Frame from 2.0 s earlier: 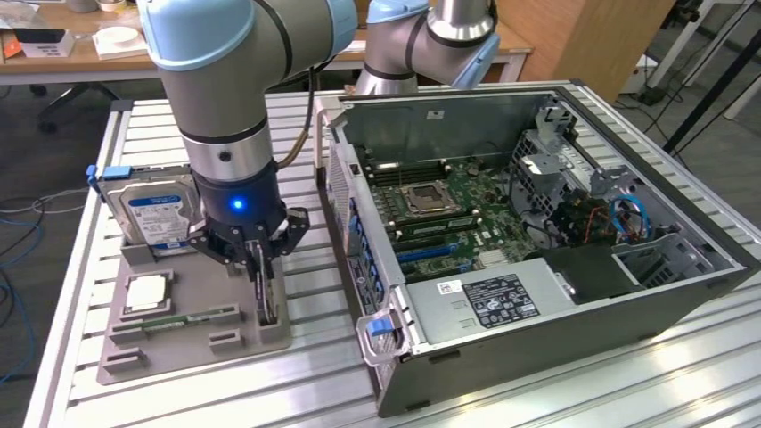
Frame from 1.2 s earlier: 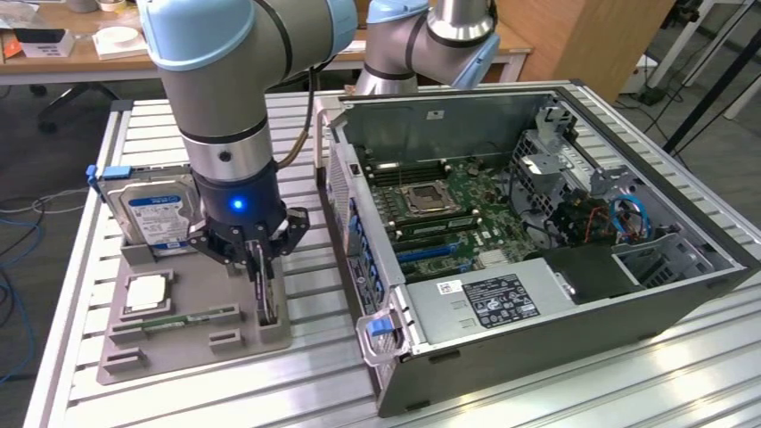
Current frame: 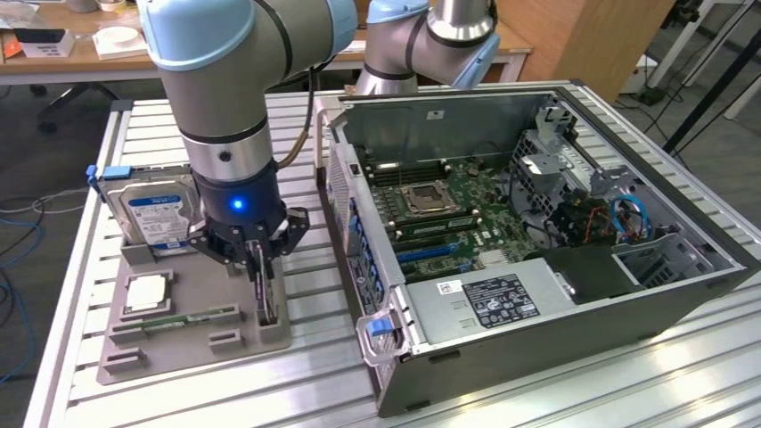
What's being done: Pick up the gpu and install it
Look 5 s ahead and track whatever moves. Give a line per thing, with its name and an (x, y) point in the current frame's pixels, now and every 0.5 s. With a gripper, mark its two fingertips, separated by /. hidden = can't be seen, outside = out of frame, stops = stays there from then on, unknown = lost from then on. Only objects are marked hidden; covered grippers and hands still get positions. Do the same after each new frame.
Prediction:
graphics card: (262, 281) (262, 280) (261, 278) (260, 275) (259, 272) (259, 269) (259, 268) stops

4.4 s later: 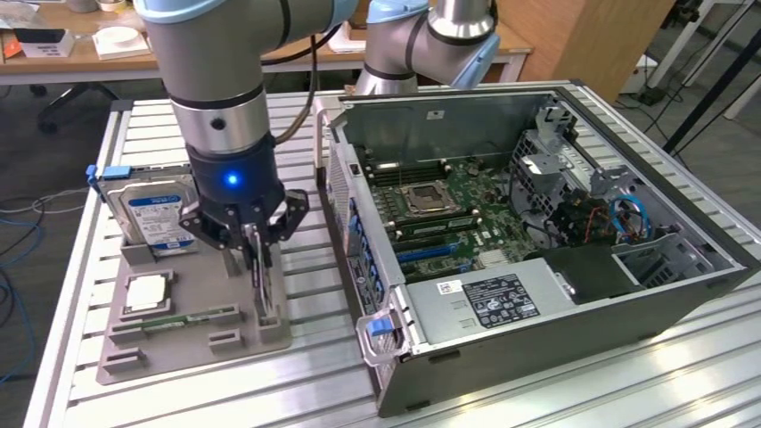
graphics card: (258, 265) (258, 263) (257, 262) (257, 260) (256, 258) (256, 256) (256, 255) (256, 253) (255, 251) stops
gripper: (267, 263)/(253, 265) (266, 261)/(252, 263) (266, 259)/(252, 261) (266, 258)/(252, 260) (265, 257)/(251, 259) (265, 257)/(251, 259) (265, 255)/(251, 257) (264, 251)/(250, 253) stops

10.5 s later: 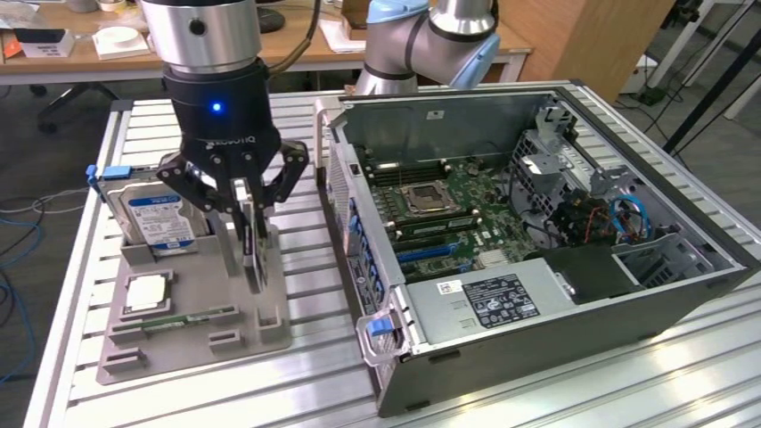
graphics card: (250, 232) (250, 230) (249, 228) (249, 225) (248, 222) (248, 219) (248, 216) (247, 213) (247, 208) (247, 204) (246, 199)
gripper: (261, 234)/(245, 236) (261, 232)/(245, 235) (260, 230)/(244, 232) (260, 228)/(244, 230) (260, 226)/(243, 228) (259, 223)/(242, 225) (258, 219)/(242, 222) (258, 215)/(241, 217) (257, 208)/(241, 210) (256, 203)/(240, 205) (256, 198)/(239, 200)

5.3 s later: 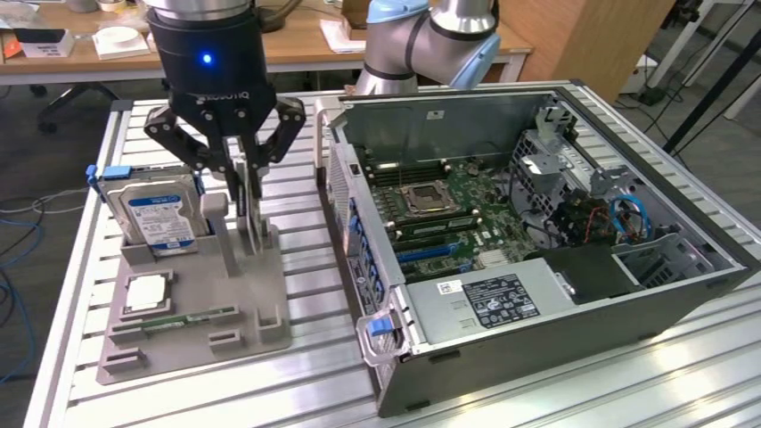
graphics card: (246, 196) (246, 192) (245, 187) (245, 183) (250, 181) (256, 180) (262, 179) (267, 178) (272, 177) (277, 177) (281, 176)
gripper: (255, 194)/(239, 196) (254, 189)/(237, 190) (253, 182)/(236, 183) (253, 181)/(236, 183) (257, 180)/(240, 182) (264, 180)/(247, 181) (270, 179)/(254, 180) (276, 178)/(260, 180) (282, 177)/(265, 179) (286, 177)/(269, 179) (288, 177)/(272, 178)

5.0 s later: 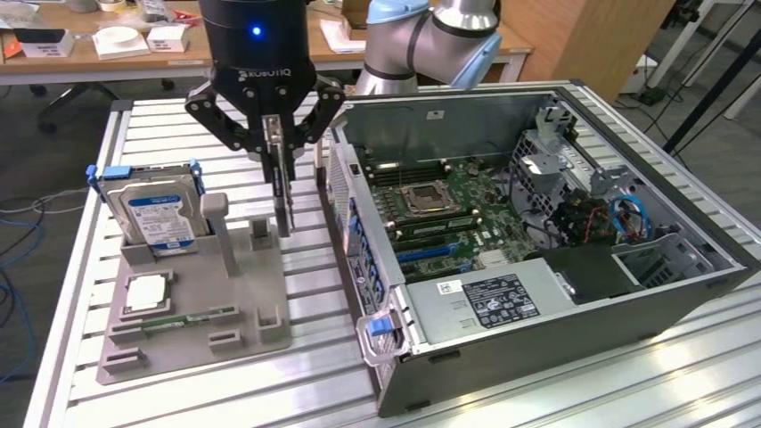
graphics card: (281, 176) (281, 176) (281, 176) (281, 176) (284, 176) (288, 175) (293, 174) (299, 174) (302, 173) stops
gripper: (288, 177)/(272, 178) (288, 177)/(272, 178) (288, 177)/(272, 178) (288, 177)/(272, 178) (291, 176)/(275, 178) (296, 176)/(279, 177) (302, 175)/(286, 177) (308, 174)/(292, 176) stops

